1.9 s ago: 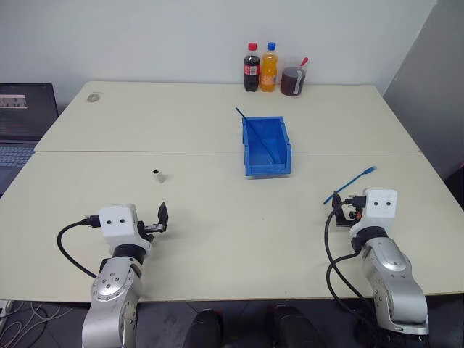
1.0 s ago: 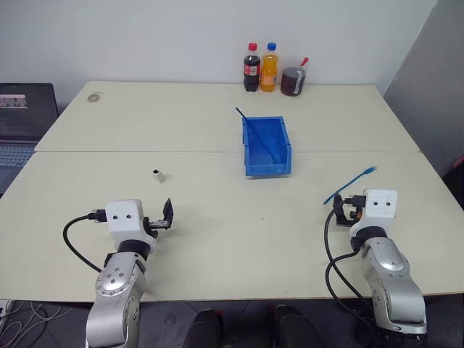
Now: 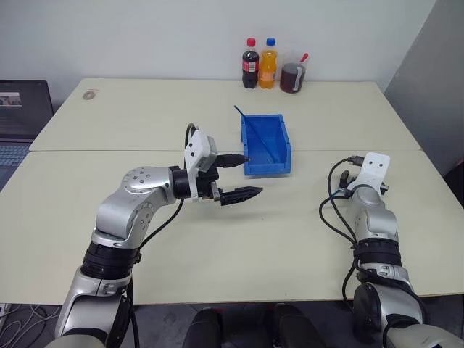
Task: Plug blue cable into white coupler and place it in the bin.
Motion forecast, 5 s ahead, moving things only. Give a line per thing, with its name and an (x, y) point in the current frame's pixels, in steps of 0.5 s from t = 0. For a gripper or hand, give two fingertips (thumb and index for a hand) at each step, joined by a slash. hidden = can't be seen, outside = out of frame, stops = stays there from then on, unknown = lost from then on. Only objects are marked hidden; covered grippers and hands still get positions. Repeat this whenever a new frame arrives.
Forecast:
blue ethernet cable: (350, 184) (347, 191) (344, 197) (336, 206) (260, 214) (245, 226) (251, 225) (251, 225) (251, 225) (251, 225) (269, 183)
white coupler: hidden hidden hidden (150, 178) (156, 177) (152, 178) (160, 175) stops
left gripper: (249, 159)/(263, 189) (232, 163)/(248, 193) (214, 168)/(232, 197) (190, 191)/(214, 217) (165, 244)/(202, 256) (160, 268)/(200, 275) (162, 249)/(191, 271) (197, 219)/(203, 249) (215, 219)/(213, 251) (214, 227)/(214, 240) (230, 200)/(232, 206)
right gripper: (347, 170)/(378, 178) (338, 177)/(359, 183) (330, 183)/(339, 187) (312, 193)/(312, 196) (244, 210)/(244, 213) (229, 225)/(231, 232) (250, 209)/(256, 239) (273, 205)/(272, 237) (288, 203)/(281, 234) (289, 201)/(281, 232) (277, 199)/(268, 223)

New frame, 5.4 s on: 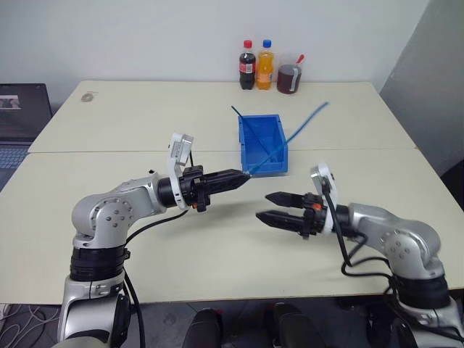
blue ethernet cable: (287, 141) (293, 157) (292, 159) (293, 158) (292, 159) (293, 159) (295, 158) (302, 153) (303, 150) (304, 148) (307, 146)
left gripper: (247, 173)/(251, 176) (250, 188)/(253, 191) (249, 190)/(252, 194) (249, 189)/(252, 193) (250, 189)/(254, 193) (245, 193)/(250, 200) (235, 199)/(242, 210) (207, 198)/(224, 214) (187, 186)/(205, 201) (166, 175)/(187, 189) (157, 170)/(174, 180)
right gripper: (265, 196)/(255, 215) (250, 189)/(244, 200) (248, 188)/(246, 193) (249, 187)/(248, 191) (251, 184)/(250, 188) (254, 183)/(252, 186) (256, 181)/(254, 184) (260, 175)/(258, 178) (260, 172)/(258, 175) (260, 169)/(259, 172) (262, 166)/(260, 169)

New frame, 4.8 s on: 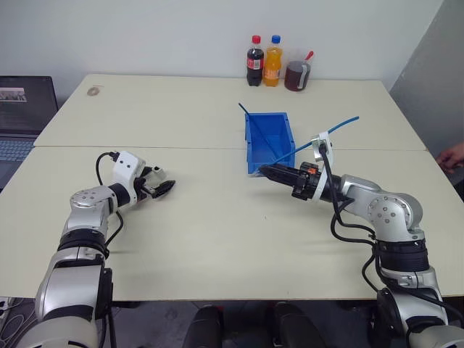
blue ethernet cable: (304, 146) (310, 144) (316, 144) (299, 155) (279, 166) (267, 172) (262, 173) (259, 171) (250, 172) (253, 164) (292, 122)
white coupler: (160, 173) (160, 175) (162, 176) (211, 201) (236, 216) (237, 215) (237, 215) (237, 215) (236, 216) (238, 208) (255, 167)
left gripper: (154, 168)/(175, 181) (161, 173)/(173, 179) (162, 175)/(173, 178) (212, 198)/(218, 207) (239, 212)/(243, 224) (240, 212)/(244, 224) (239, 212)/(244, 224) (239, 212)/(244, 224) (238, 213)/(242, 224) (234, 206)/(241, 219) (220, 168)/(238, 194)
right gripper: (260, 167)/(259, 170) (264, 165)/(262, 167) (269, 159)/(268, 162) (257, 181)/(255, 186) (245, 198)/(243, 205) (239, 203)/(237, 209) (237, 205)/(234, 211) (237, 204)/(235, 211) (234, 206)/(233, 212) (237, 199)/(236, 204) (260, 154)/(259, 158)
human hand: (437, 162)/(447, 172) (427, 151)/(437, 161) (428, 152)/(437, 162) (431, 154)/(441, 164) (431, 154)/(442, 165) (431, 156)/(443, 163) (433, 157)/(444, 162) outside outside (449, 172)/(454, 174) (448, 171)/(453, 173)

